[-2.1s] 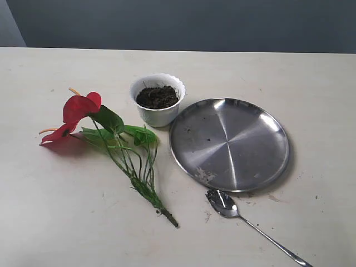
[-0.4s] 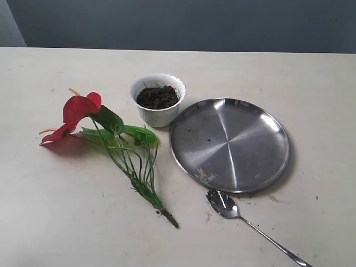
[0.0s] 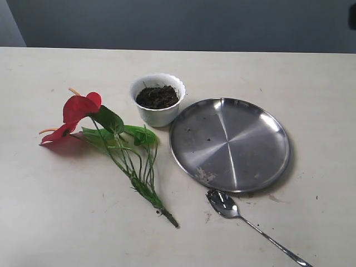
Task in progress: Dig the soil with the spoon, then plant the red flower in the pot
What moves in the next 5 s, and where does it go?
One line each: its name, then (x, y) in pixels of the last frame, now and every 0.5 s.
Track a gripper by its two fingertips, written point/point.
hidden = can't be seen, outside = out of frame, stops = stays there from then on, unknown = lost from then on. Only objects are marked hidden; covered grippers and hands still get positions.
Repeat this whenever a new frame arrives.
metal spoon: (250, 224) (250, 224) (250, 224) (250, 224) (250, 224) (250, 224) (250, 224) (250, 224) (249, 225) (245, 208) (253, 99)
robot's right gripper: (349, 15)/(349, 15) (285, 157)/(285, 157) (248, 222)/(258, 210) (249, 237)/(258, 227) (246, 240)/(256, 230) (245, 239)/(255, 229) (246, 238)/(255, 228) (245, 228)/(254, 217) (246, 236)/(255, 226) (247, 244)/(248, 243) (243, 99)/(243, 97)

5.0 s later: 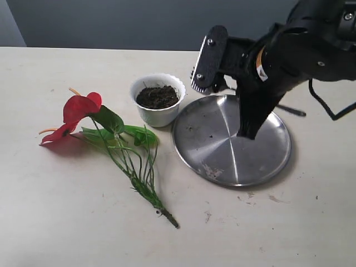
metal spoon: (253, 99) (236, 70) (209, 43) (183, 62) (177, 69) (180, 57) (166, 74) (170, 70) (178, 56) (183, 76) (209, 100)
robot's right gripper: (243, 99)/(243, 97) (229, 49)/(228, 47) (208, 45)/(207, 43) (184, 62)/(183, 61) (176, 74)/(174, 73) (180, 57)/(179, 56) (168, 77)/(167, 76) (170, 74)/(169, 73) (180, 59)/(179, 58) (178, 66)/(177, 65) (222, 59)/(223, 58)

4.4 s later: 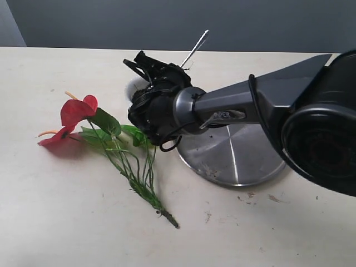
metal spoon: (177, 71) (204, 95) (230, 119) (231, 130) (226, 137) stops
robot's right gripper: (180, 70)/(178, 69) (211, 43)/(211, 42) (235, 113)/(236, 112) (233, 131)/(237, 128) (222, 129)/(226, 127) (164, 163)/(169, 160) (156, 171)/(168, 160) (148, 186)/(165, 170) (137, 157)/(156, 142) (120, 150)/(145, 134) (115, 159)/(139, 145)

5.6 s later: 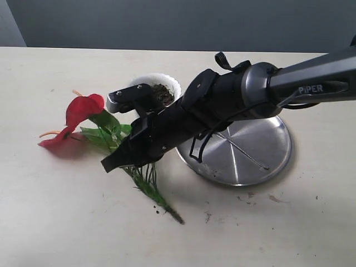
red flower with green stems: (111, 142) (83, 128) (92, 14) (191, 4) (228, 2) (223, 6) (210, 7) (197, 8) (182, 8) (165, 10) (160, 21)
robot's right gripper: (117, 161)/(122, 158) (82, 153)/(83, 152) (96, 23)/(97, 22) outside outside outside outside (183, 26)/(185, 25) (179, 19)/(181, 19) (156, 12)/(157, 12) (149, 42)/(150, 41)

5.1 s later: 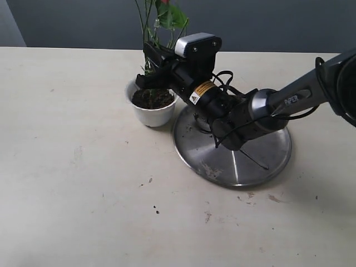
red flower with green stems: (159, 23) (147, 32) (145, 32) (147, 32) (148, 32) (147, 32) (156, 32) (159, 32) (161, 33) stops
robot's right gripper: (149, 44)/(150, 44) (147, 63)/(149, 62) (148, 66)/(149, 65) (154, 68)/(155, 68) (155, 75)/(156, 75) (157, 78)/(158, 78) (163, 79)/(164, 79) (165, 81)/(165, 81) (165, 81)/(165, 81) (163, 85)/(171, 84) (164, 84)/(171, 84)

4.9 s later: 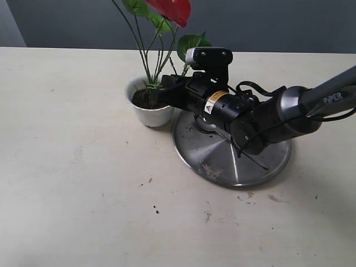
red flower with green stems: (162, 34) (157, 35) (154, 37) (151, 38) stops
robot's right gripper: (164, 84)/(172, 83) (163, 85)/(171, 84) (158, 88)/(175, 86) (159, 87)/(177, 84) (158, 89)/(181, 86) (158, 85)/(182, 82) (158, 81)/(182, 77) (160, 87)/(184, 82) (168, 88)/(193, 82) (208, 100)/(223, 94) (271, 126)/(284, 120)

